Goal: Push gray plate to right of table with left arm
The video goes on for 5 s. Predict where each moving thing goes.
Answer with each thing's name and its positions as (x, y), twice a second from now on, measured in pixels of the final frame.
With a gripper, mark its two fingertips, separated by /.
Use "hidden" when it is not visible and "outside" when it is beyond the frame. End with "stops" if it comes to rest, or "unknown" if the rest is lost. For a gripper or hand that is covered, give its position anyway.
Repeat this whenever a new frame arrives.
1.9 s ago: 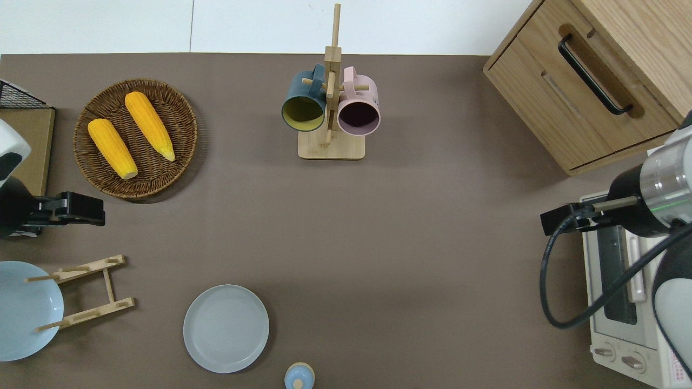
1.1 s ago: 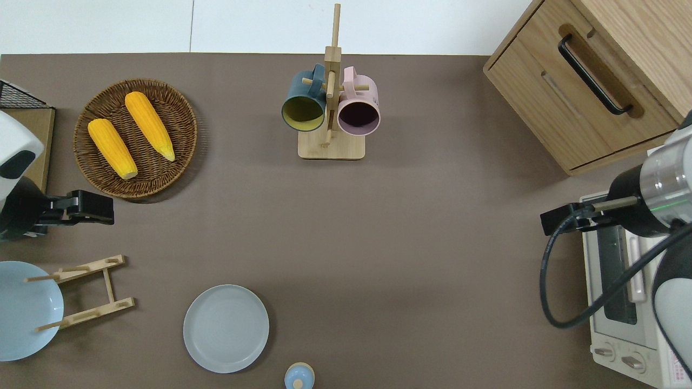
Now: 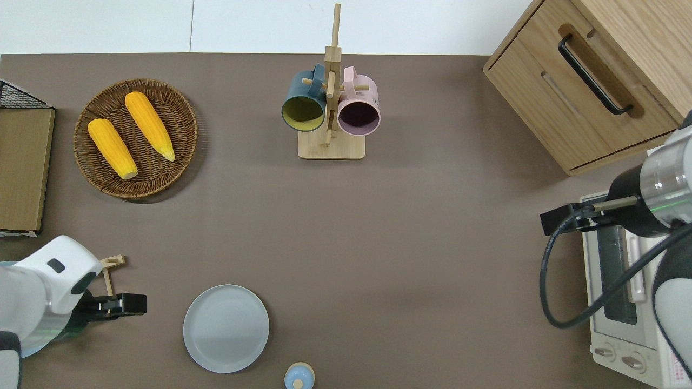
gray plate: (226, 328) (226, 328) (226, 328) (226, 328) (226, 328) (226, 328) (226, 328) (225, 328) (225, 328) (227, 327) (241, 323)
robot's left gripper: (141, 309)/(88, 318) (165, 334)/(118, 344) (171, 339)/(129, 351) (186, 337)/(146, 347) (200, 331)/(161, 340) (203, 329)/(166, 338) (192, 332)/(185, 333) (190, 332)/(187, 333) (189, 333)/(188, 333) (190, 333)/(189, 333) (205, 333)/(203, 334)

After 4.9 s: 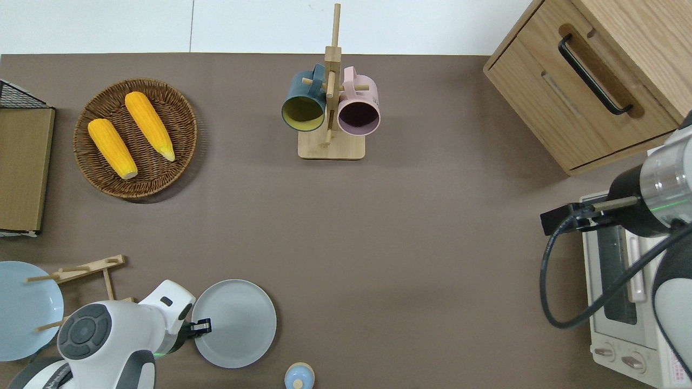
gray plate: (234, 323) (260, 321) (290, 321) (321, 321) (337, 318) (347, 316) (368, 317) (377, 319) (382, 322) (397, 328) (410, 328)
robot's left gripper: (196, 333)/(195, 333) (224, 333)/(223, 334) (256, 338)/(254, 339) (285, 335)/(283, 335) (301, 334)/(299, 335) (319, 329)/(318, 330) (337, 335)/(335, 335) (345, 341)/(343, 341) (354, 343)/(353, 344) (367, 350)/(365, 351) (376, 348)/(375, 349)

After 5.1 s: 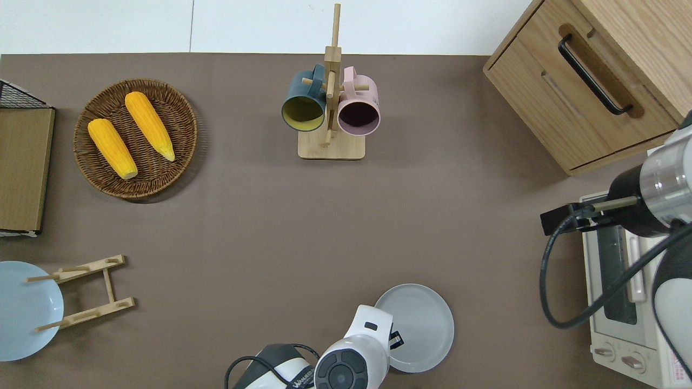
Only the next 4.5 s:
robot's left gripper: (378, 348)/(377, 348) (383, 347)/(377, 350) (395, 340)/(363, 356) (389, 335)/(352, 348) (373, 327)/(330, 336) (330, 302)/(281, 311) (247, 278)/(192, 287) (166, 257)/(109, 267) (120, 252)/(55, 259) (115, 247)/(49, 254)

